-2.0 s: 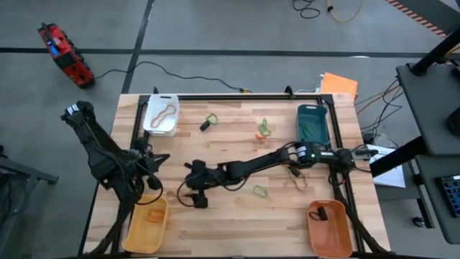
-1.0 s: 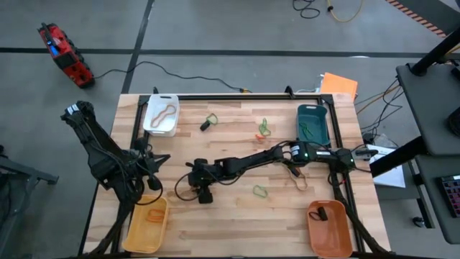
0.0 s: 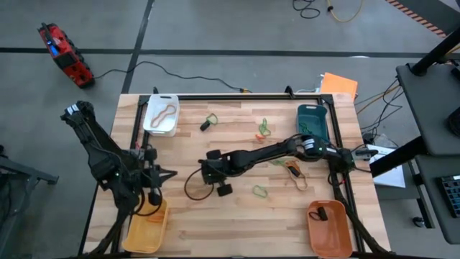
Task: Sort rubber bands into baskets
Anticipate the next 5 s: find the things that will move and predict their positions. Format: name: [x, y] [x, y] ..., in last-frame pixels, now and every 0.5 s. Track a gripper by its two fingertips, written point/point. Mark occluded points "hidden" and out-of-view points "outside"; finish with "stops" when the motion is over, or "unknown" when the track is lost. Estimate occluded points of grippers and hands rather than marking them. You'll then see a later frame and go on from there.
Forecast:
tan rubber band: [203, 190] [214, 181] [216, 177] [216, 176] [212, 176] [211, 174] [207, 175] [191, 133] [176, 121] [162, 120] [158, 120]
robot's left gripper: [177, 173]/[177, 173] [183, 174]/[183, 174] [200, 168]/[200, 168] [206, 168]/[206, 177] [212, 169]/[212, 180] [215, 177]/[215, 180] [211, 172]/[211, 172] [194, 123]/[194, 123] [173, 101]/[173, 101] [165, 99]/[165, 99] [167, 101]/[167, 101]
robot's right gripper: [212, 176]/[212, 176] [223, 167]/[223, 167] [222, 167]/[222, 167] [220, 167]/[220, 167] [215, 164]/[215, 164] [213, 164]/[213, 164] [215, 165]/[215, 160] [223, 160]/[224, 149] [225, 161]/[226, 151] stops

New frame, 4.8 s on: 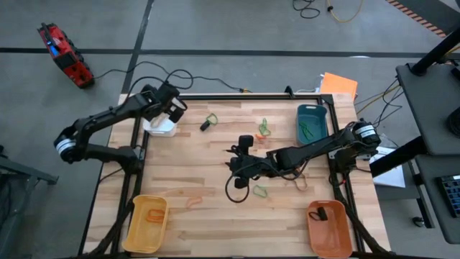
robot's left gripper: [166, 101]/[166, 101] [165, 100]/[165, 100] [163, 99]/[167, 101] [162, 99]/[170, 104] [165, 100]/[172, 106] [166, 110]/[174, 115] [191, 125]/[197, 133] [201, 151]/[204, 161] [208, 154]/[210, 165] [208, 154]/[210, 164] [211, 149]/[212, 159]
robot's right gripper: [226, 162]/[227, 151] [228, 162]/[229, 152] [228, 162]/[229, 151] [228, 162]/[229, 151] [228, 162]/[230, 151] [235, 162]/[237, 152] [244, 162]/[246, 153] [255, 163]/[259, 154] [277, 173]/[282, 166] [296, 176]/[303, 170] [293, 175]/[299, 171]

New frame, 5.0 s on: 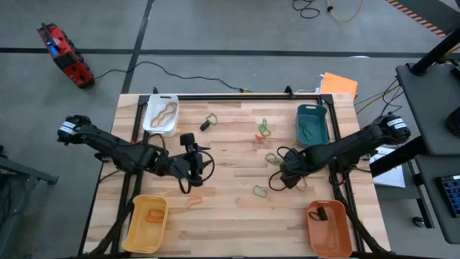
robot's left gripper: [211, 149]/[212, 159] [211, 149]/[213, 159] [212, 148]/[213, 159] [212, 148]/[213, 159] [212, 148]/[213, 159] [215, 156]/[215, 167] [217, 160]/[217, 171] [217, 160]/[217, 171] [217, 160]/[216, 171] [218, 173]/[215, 184] [217, 163]/[216, 174]
robot's right gripper: [293, 175]/[299, 171] [294, 177]/[299, 172] [294, 174]/[295, 173] [290, 173]/[290, 173] [287, 190]/[287, 190] [311, 223]/[311, 223] [326, 224]/[326, 224] [327, 220]/[330, 218] [324, 219]/[330, 215] [296, 196]/[301, 191] [274, 172]/[278, 166]

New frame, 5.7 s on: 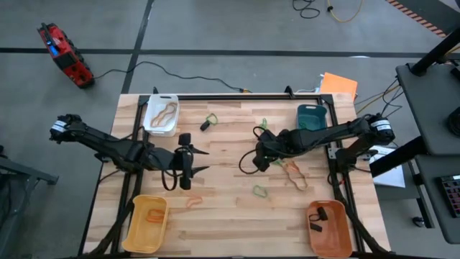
green rubber band: [272, 159] [272, 159] hidden hidden hidden hidden hidden hidden hidden hidden [305, 121]
robot's right gripper: [262, 153]/[268, 148] [260, 157]/[265, 152] [260, 162]/[265, 157] [262, 161]/[266, 157] [264, 161]/[265, 160] [264, 160]/[264, 160] [256, 153]/[256, 153] [259, 136]/[259, 136] [283, 114]/[284, 114] [302, 110]/[302, 110] [305, 113]/[306, 113]

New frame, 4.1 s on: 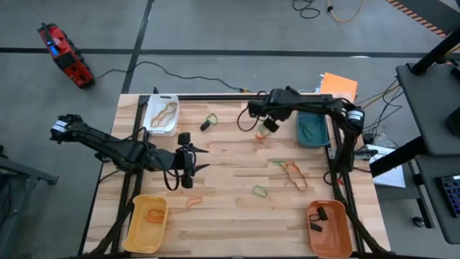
robot's left gripper: [209, 152]/[210, 164] [209, 152]/[209, 164] [209, 152]/[210, 163] [208, 153]/[209, 164] [202, 168]/[202, 179] [198, 176]/[198, 186] [190, 189]/[192, 198] [193, 191]/[194, 200] [192, 191]/[193, 199] [193, 197]/[193, 197] [195, 197]/[195, 197]
robot's right gripper: [286, 111]/[286, 111] [305, 111]/[305, 111] [304, 113]/[306, 112] [298, 118]/[305, 113] [277, 134]/[283, 128] [257, 159]/[261, 151] [256, 169]/[259, 160] [258, 173]/[261, 164] stops

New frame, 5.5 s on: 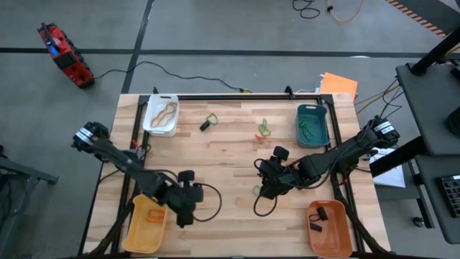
robot's left gripper: [199, 199]/[199, 199] [167, 202]/[167, 202] [142, 210]/[142, 210] [145, 207]/[145, 207] [158, 199]/[159, 203] [181, 185]/[181, 189] [196, 195]/[195, 199] [199, 174]/[199, 178] [200, 170]/[200, 174] stops
robot's right gripper: [258, 174]/[262, 165] [256, 172]/[260, 163] [256, 172]/[260, 163] [256, 172]/[260, 163] [254, 170]/[258, 162] [246, 156]/[250, 148] [250, 134]/[255, 128] [262, 123]/[269, 118] [260, 125]/[266, 120] [263, 129]/[269, 124] [265, 130]/[271, 125]

